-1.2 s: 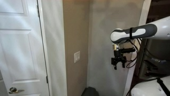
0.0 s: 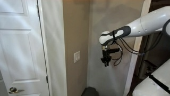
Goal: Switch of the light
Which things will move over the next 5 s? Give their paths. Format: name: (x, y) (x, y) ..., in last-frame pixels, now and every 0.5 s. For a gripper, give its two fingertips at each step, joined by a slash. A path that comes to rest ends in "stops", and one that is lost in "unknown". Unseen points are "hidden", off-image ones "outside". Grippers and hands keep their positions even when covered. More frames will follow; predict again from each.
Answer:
gripper: (108, 66)/(106, 67) (99, 66)/(99, 66) (93, 65)/(93, 65) (88, 64)/(88, 64) (84, 62)/(84, 62) (82, 60)/(82, 60) (82, 59)/(81, 59) (81, 58)/(81, 58) (80, 59)/(80, 59) (79, 59)/(79, 59) (78, 59)/(78, 59)

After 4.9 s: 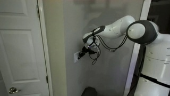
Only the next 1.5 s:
gripper: (78, 59)/(78, 59) (80, 59)/(80, 59) (82, 59)/(82, 59) (82, 59)/(81, 59)

